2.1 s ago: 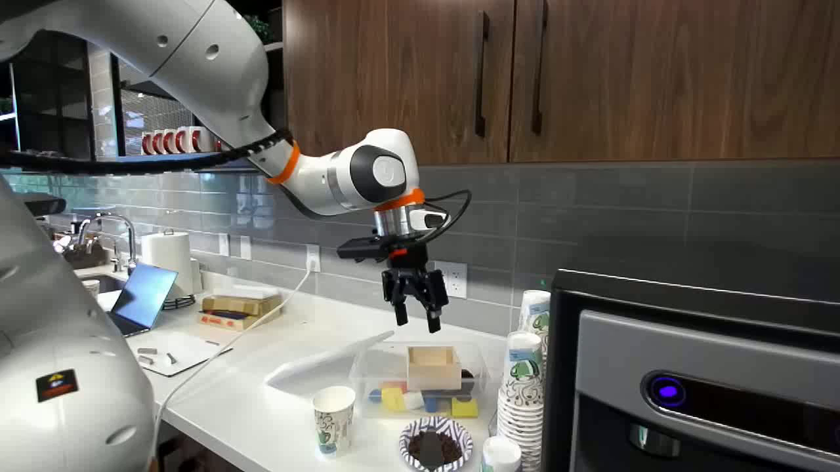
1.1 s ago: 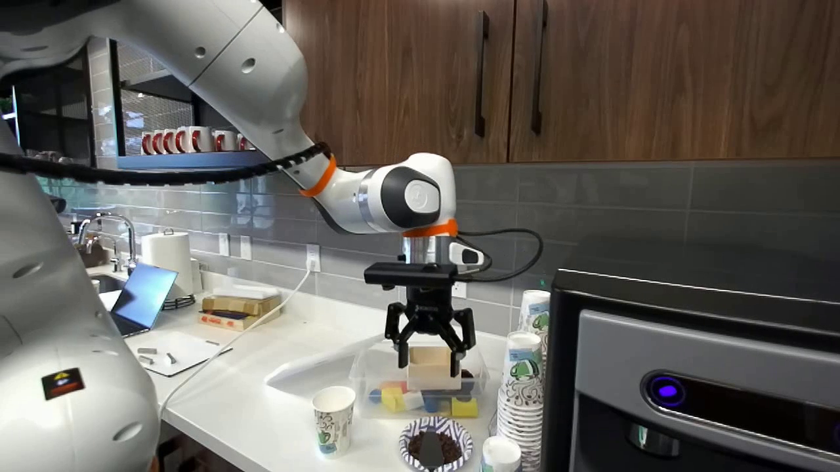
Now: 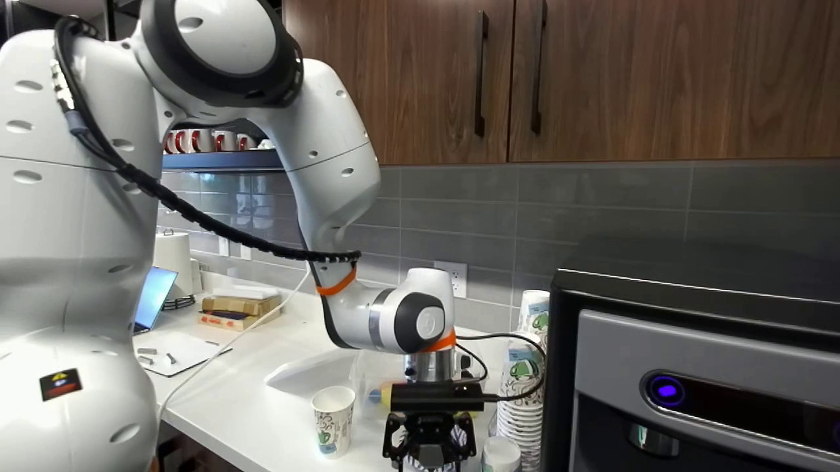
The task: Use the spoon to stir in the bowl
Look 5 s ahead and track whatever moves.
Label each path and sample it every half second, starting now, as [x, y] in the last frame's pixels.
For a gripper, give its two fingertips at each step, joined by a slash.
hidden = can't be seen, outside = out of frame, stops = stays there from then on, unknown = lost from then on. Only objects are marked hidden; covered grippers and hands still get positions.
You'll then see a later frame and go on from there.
gripper: outside outside outside outside outside outside [427, 460]/[420, 461] [429, 459]/[422, 462] [434, 459]/[428, 462] [437, 448]/[431, 450] [451, 444]/[445, 446]

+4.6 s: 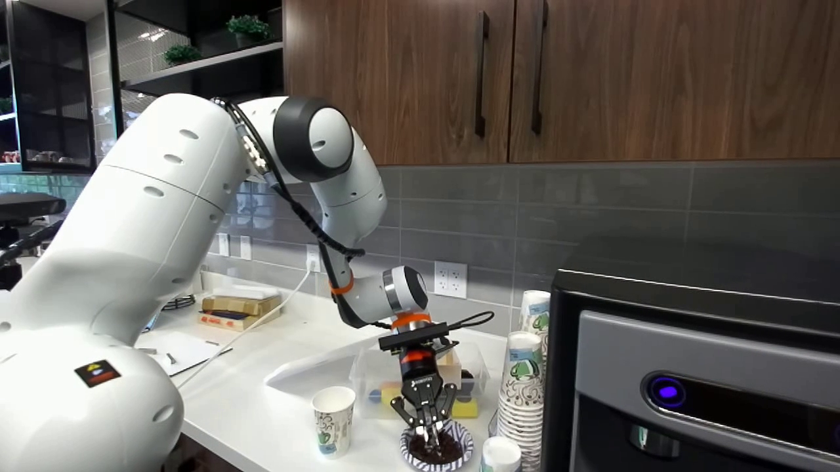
black spoon: [433, 443] [434, 450] [436, 456] [428, 448] [421, 440] [424, 442] [419, 446] [412, 447] [416, 442] [417, 444] [406, 450]
patterned paper bowl: [436, 444] [437, 444] [438, 443] [430, 439] [421, 435] [420, 434] [419, 435] [416, 435] [411, 434] stops
gripper: [440, 446]/[433, 448] [452, 446]/[446, 448] [441, 460]/[434, 462] [429, 457]/[422, 459] [425, 447]/[419, 448] [435, 448]/[429, 450] [426, 456]/[419, 458] [417, 454]/[410, 455] [426, 448]/[420, 450] [427, 451]/[420, 453] [412, 453]/[405, 454]

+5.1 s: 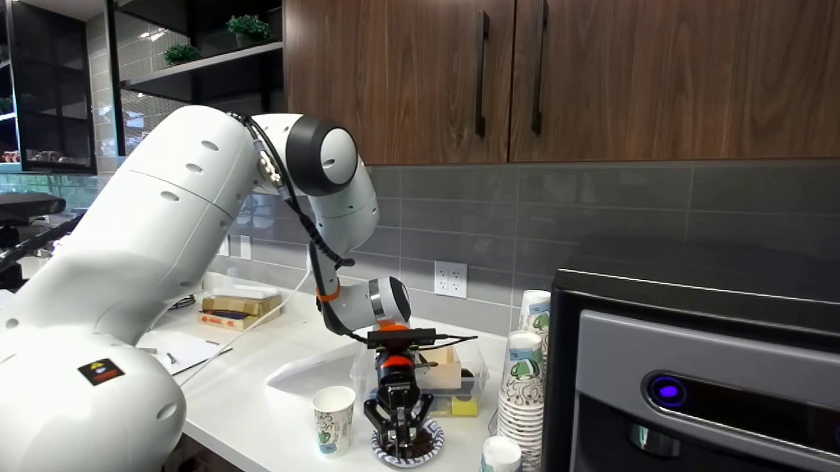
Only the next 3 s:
black spoon: [403, 451] [411, 448] stops
gripper: [410, 453]/[404, 453] [418, 452]/[411, 453] [429, 452]/[423, 455] [423, 452]/[416, 454] [419, 454]/[412, 456] [425, 451]/[419, 453] [432, 452]/[416, 458]

